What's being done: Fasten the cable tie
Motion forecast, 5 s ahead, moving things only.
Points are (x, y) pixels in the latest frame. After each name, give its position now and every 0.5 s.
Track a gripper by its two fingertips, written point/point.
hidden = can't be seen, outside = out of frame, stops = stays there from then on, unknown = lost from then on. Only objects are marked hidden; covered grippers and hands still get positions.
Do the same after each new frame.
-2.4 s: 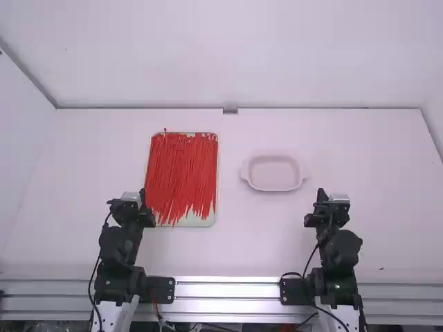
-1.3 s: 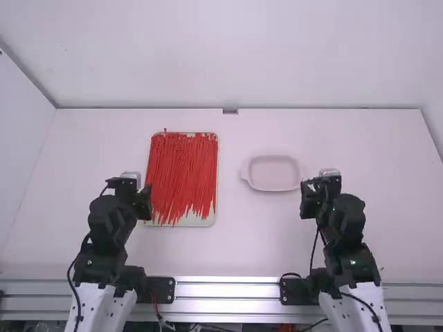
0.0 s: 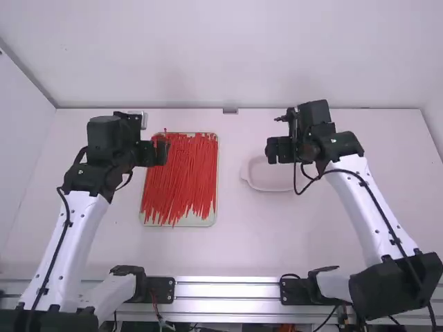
robot's left gripper: (139, 141)/(169, 143) (143, 130)/(172, 129) (155, 129)/(181, 127) (161, 123)/(179, 122) (166, 128)/(179, 127) (171, 140)/(179, 140) stops
robot's right gripper: (265, 151)/(294, 148) (254, 142)/(283, 138) (260, 149)/(289, 147) (252, 150)/(281, 147) stops

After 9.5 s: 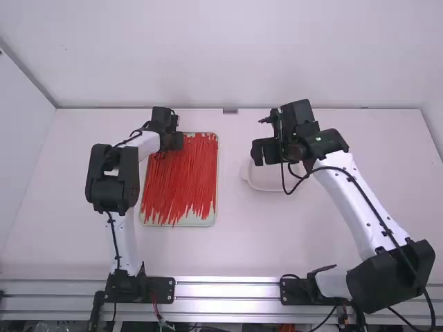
red cable tie: (166, 172) (166, 168) (166, 163) (165, 154) (150, 137) (145, 150) (160, 170) (186, 160) (188, 148) (193, 151) (205, 149)
robot's left gripper: (176, 141)/(177, 141) (175, 141)/(178, 142) (176, 143)/(177, 143) (172, 115)/(173, 115) (152, 78)/(154, 78) (141, 98)/(142, 98) (155, 127)/(156, 127) (180, 121)/(181, 121) (175, 108)/(176, 108) (176, 106)/(177, 106) (170, 104)/(192, 104)
robot's right gripper: (252, 153)/(280, 149) (252, 153)/(280, 149) (252, 153)/(280, 149) (252, 153)/(280, 149) (251, 152)/(280, 148) (246, 149)/(274, 145) (227, 146)/(248, 138) (200, 150)/(214, 136) (181, 161)/(193, 147) (187, 153)/(187, 153) (200, 146)/(200, 146)

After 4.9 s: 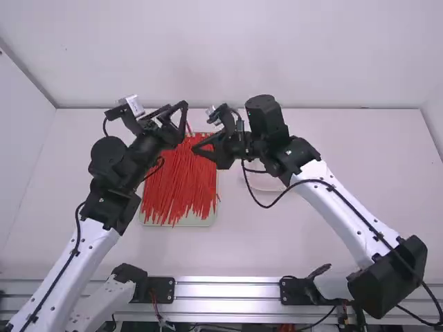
red cable tie: (200, 152) (227, 138) (233, 134) (234, 130) (227, 126) (221, 122) (218, 109) (216, 104) (226, 90) (252, 67) (282, 41)
robot's left gripper: (172, 106)/(186, 103) (175, 104)/(198, 121) (197, 87)/(203, 118) (225, 91)/(224, 122) (222, 90)/(222, 101) (222, 91)/(222, 91) (220, 71)/(220, 71) (221, 64)/(221, 64) (214, 53)/(213, 79) (206, 72)/(218, 92) (196, 65)/(216, 85)
robot's right gripper: (194, 149)/(194, 149) (223, 137)/(223, 137) (234, 139)/(234, 139) (227, 131)/(227, 131) (218, 126)/(218, 126) (217, 128)/(217, 125) (215, 149)/(213, 133) (211, 150)/(211, 150) (216, 143)/(216, 143) (233, 113)/(233, 113) (258, 81)/(258, 81)

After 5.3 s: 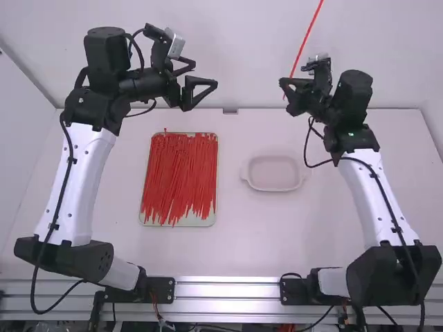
red cable tie: (305, 41) (346, 59) (377, 77) (325, 76) (272, 77) (271, 76) (287, 57) (299, 52) (277, 62) (245, 64) (235, 68)
robot's left gripper: (196, 64)/(216, 84) (196, 64)/(216, 83) (196, 63)/(216, 80) (188, 50)/(213, 60) (191, 39)/(212, 40) (194, 39)/(213, 41) (195, 38)/(213, 40) (195, 39)/(213, 40) (194, 40)/(212, 39) (196, 27)/(210, 29) (210, 23)/(215, 24)
robot's right gripper: (282, 80)/(282, 80) (326, 97)/(326, 97) (355, 114)/(355, 114) (319, 116)/(319, 116) (283, 119)/(283, 119) (287, 119)/(287, 119) (296, 95)/(296, 95) (318, 94)/(318, 94) (290, 98)/(290, 98) (272, 100)/(272, 100) (266, 104)/(266, 104)

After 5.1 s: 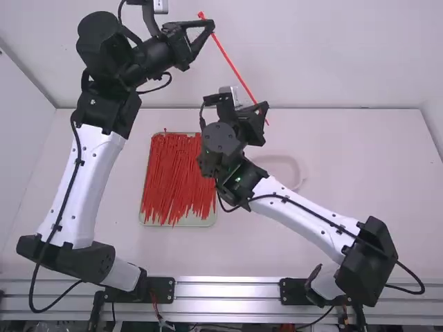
red cable tie: (234, 68) (233, 69) (224, 75) (215, 82) (208, 86) (208, 87) (210, 91) (220, 109) (224, 117) (229, 113) (236, 108)
robot's left gripper: (212, 23)/(212, 23) (211, 23)/(211, 23) (195, 27)/(195, 27) (195, 42)/(195, 42) (199, 49)/(199, 49) (199, 49)/(199, 49) (202, 52)/(202, 52) (213, 72)/(213, 72) (226, 83)/(226, 83) (227, 72)/(226, 77) (226, 54)/(224, 69)
robot's right gripper: (266, 104)/(266, 104) (259, 105)/(263, 105) (210, 123)/(244, 121) (238, 118)/(293, 118) (284, 102)/(345, 96) (283, 110)/(330, 94) (248, 129)/(282, 104) (231, 150)/(239, 115) (222, 143)/(222, 133) (226, 127)/(226, 127) (230, 119)/(230, 119)

